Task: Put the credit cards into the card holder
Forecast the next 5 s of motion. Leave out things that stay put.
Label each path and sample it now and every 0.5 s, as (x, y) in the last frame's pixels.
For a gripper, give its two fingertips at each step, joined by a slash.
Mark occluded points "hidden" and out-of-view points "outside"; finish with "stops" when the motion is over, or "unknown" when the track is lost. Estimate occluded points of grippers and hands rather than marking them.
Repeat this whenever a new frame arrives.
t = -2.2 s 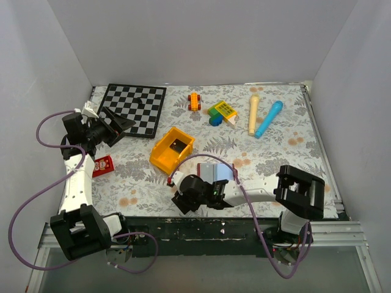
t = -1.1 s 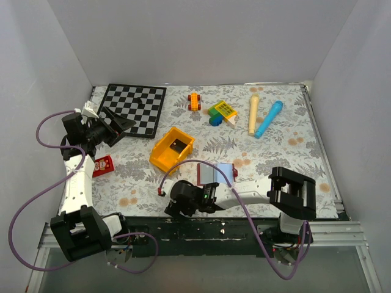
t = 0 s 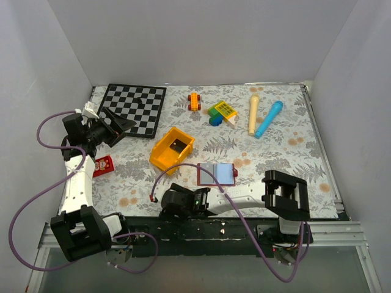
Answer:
robot's left gripper: (126, 133)/(135, 122) (127, 133)/(135, 122) (127, 134)/(136, 123) (127, 134)/(136, 123) (127, 134)/(136, 123) (128, 134)/(136, 122) (128, 134)/(136, 122) (128, 134)/(136, 122) (128, 134)/(136, 123) (128, 134)/(136, 123) (155, 135)/(167, 129)
robot's right gripper: (176, 217)/(183, 198) (177, 218)/(183, 200) (177, 216)/(181, 203) (177, 215)/(180, 207) (180, 207)/(181, 204) (183, 197)/(183, 197) (184, 194)/(184, 194) (183, 195)/(183, 195) (181, 194)/(181, 194) (184, 191)/(184, 191) (207, 173)/(207, 173)

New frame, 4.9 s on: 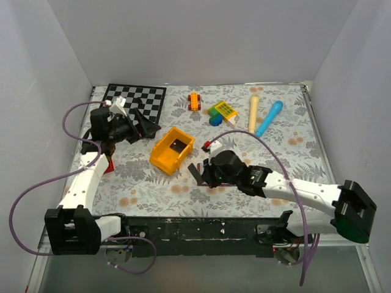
black credit card: (195, 173) (226, 167) (221, 169) (221, 172) (220, 173) (219, 173) (219, 173) (218, 173) stops
robot's left gripper: (149, 133)/(160, 127) (185, 151)/(197, 151) (201, 164)/(201, 164) (201, 170)/(202, 170) (203, 174)/(204, 174) (204, 174)/(205, 174) (203, 173)/(204, 173) (203, 173)/(203, 173) (202, 173)/(203, 173) (202, 173)/(203, 173) (191, 168)/(192, 168)
robot's right gripper: (201, 177)/(201, 177) (229, 171)/(229, 171) (225, 173)/(225, 173) (225, 176)/(225, 176) (225, 176)/(225, 176) (224, 177)/(224, 177) (223, 177)/(223, 177) stops

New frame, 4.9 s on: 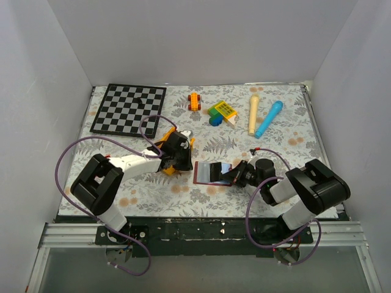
red card holder with blue sleeves: (213, 173) (212, 173) (214, 173) (215, 171) (216, 172) (218, 173) (220, 175) (222, 173) stops
robot's left gripper: (192, 168)/(192, 168) (187, 170)/(188, 170) (194, 172)/(195, 172) (196, 174)/(197, 174) (198, 174)/(198, 174) (199, 174)/(200, 174) (201, 177)/(202, 177) (201, 177)/(202, 177) (204, 177)/(205, 177) stops
robot's right gripper: (221, 175)/(221, 175) (220, 175)/(220, 175) (220, 174)/(220, 174) (218, 173)/(218, 173) (216, 176)/(216, 176) (216, 177)/(216, 177) (215, 174)/(219, 176) (224, 172)/(231, 173) (228, 170)/(228, 170) (226, 171)/(226, 171) (221, 172)/(221, 172)

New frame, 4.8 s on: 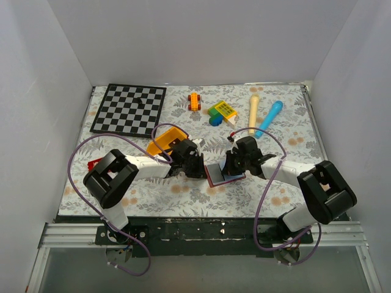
robot's left gripper: (206, 177)/(207, 177) (206, 177)/(207, 177) (200, 178)/(201, 178) (193, 176)/(193, 176) stops
robot's right gripper: (222, 172)/(222, 172) (222, 172)/(223, 172) (208, 173)/(220, 168) (208, 177)/(223, 170) (210, 177)/(221, 172) (212, 176)/(223, 173) (214, 173)/(224, 173) (214, 170)/(223, 171) stops

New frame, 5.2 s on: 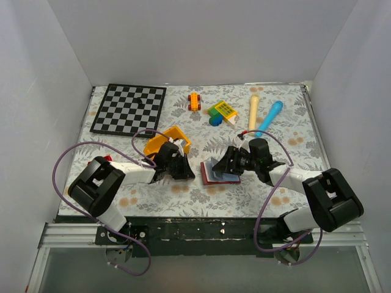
red card holder with blue sleeves: (220, 172) (220, 174) (220, 175) (220, 175) (220, 175) (220, 175) (220, 175) (220, 175) (223, 169) (222, 162) (219, 157)
robot's left gripper: (194, 176)/(195, 176) (194, 176)/(195, 176) (194, 176)/(195, 176) (195, 176)/(196, 176) (197, 176)/(197, 176) (197, 176)/(198, 176) (198, 176)/(198, 176) (198, 176)/(198, 176) (197, 177)/(198, 177) (200, 176)/(202, 176) (212, 173)/(213, 173)
robot's right gripper: (213, 167)/(220, 169) (213, 168)/(220, 170) (217, 169)/(225, 171) (233, 167)/(244, 169) (237, 170)/(249, 172) (235, 168)/(245, 169) (240, 167)/(244, 167) (243, 167)/(243, 167) (237, 154)/(237, 154) (233, 141)/(233, 141) (233, 135)/(233, 135)

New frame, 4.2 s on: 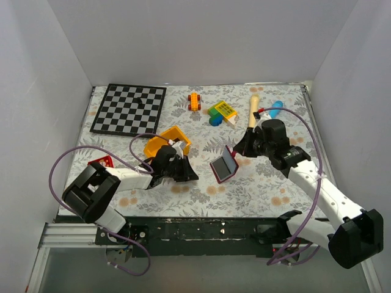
red card holder with blue sleeves: (224, 165) (221, 160) (217, 154) (213, 148) (245, 172) (240, 167) (221, 157) (222, 161) (234, 173) (234, 173) (231, 171)
robot's left gripper: (197, 178)/(199, 177) (204, 176)/(205, 176) (218, 173)/(219, 173) (220, 181)/(221, 181) (220, 182)/(221, 182) (219, 182)/(220, 182) (217, 180)/(218, 181) (208, 172)/(209, 172) (214, 172)/(216, 172) (215, 172)/(217, 172) (219, 171)/(221, 171)
robot's right gripper: (234, 148)/(234, 148) (232, 139)/(232, 139) (232, 130)/(232, 130) (228, 133)/(228, 133) (257, 170)/(257, 170) (253, 165)/(253, 165) (231, 149)/(231, 149) (238, 157)/(238, 157) (252, 173)/(252, 173) (249, 171)/(249, 171) (238, 161)/(238, 161)

